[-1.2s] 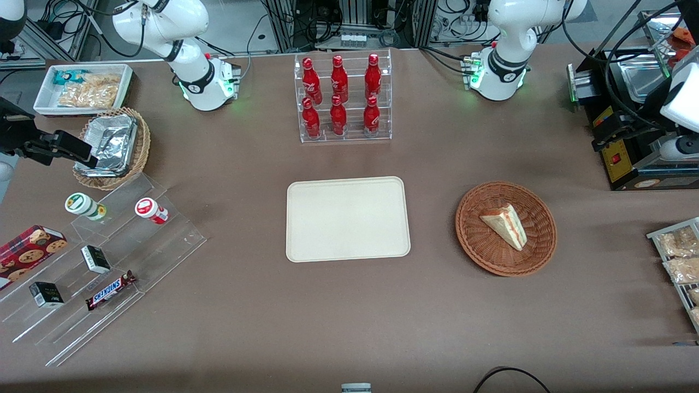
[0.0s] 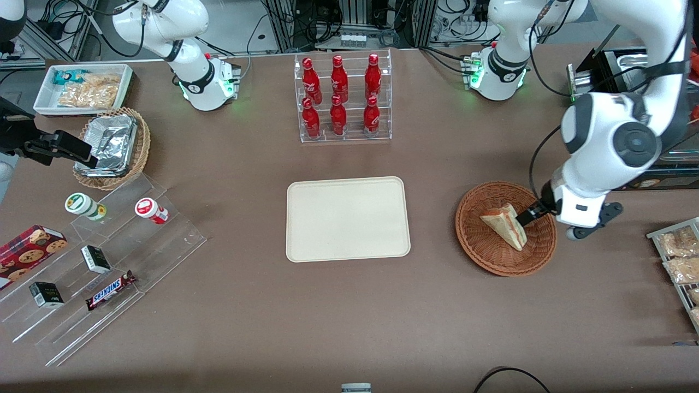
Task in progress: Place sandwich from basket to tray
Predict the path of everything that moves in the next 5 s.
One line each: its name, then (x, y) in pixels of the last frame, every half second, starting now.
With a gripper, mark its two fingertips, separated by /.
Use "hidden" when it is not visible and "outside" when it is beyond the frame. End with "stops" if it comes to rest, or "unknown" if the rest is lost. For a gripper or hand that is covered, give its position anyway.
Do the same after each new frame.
triangular sandwich: (505, 225) (505, 225) (506, 227) (508, 228) (491, 224) (430, 222) (382, 221) (362, 219) (351, 217) stops
gripper: (522, 221)/(549, 203) (503, 221)/(521, 200) (496, 228)/(513, 208) (502, 225)/(508, 217) (504, 216)/(511, 210) (414, 204)/(423, 201) (372, 209)/(377, 208) (355, 208)/(359, 208) (349, 206)/(354, 206) (339, 208)/(363, 205) (404, 198)/(439, 184)

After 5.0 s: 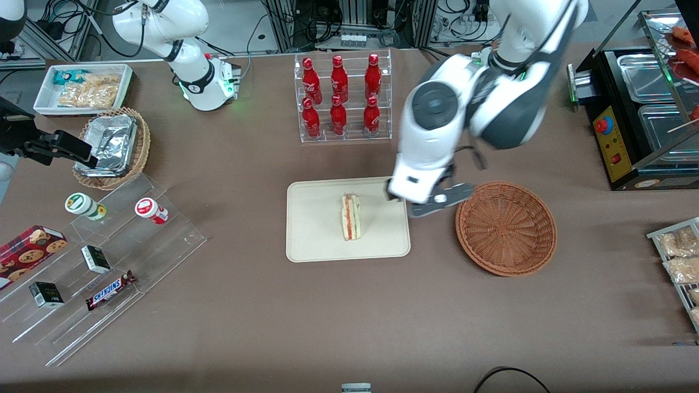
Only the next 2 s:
gripper: (400, 199)/(435, 185) (491, 187)/(528, 170) (563, 161)/(606, 149) (593, 144)/(637, 137) (595, 148)/(643, 145)

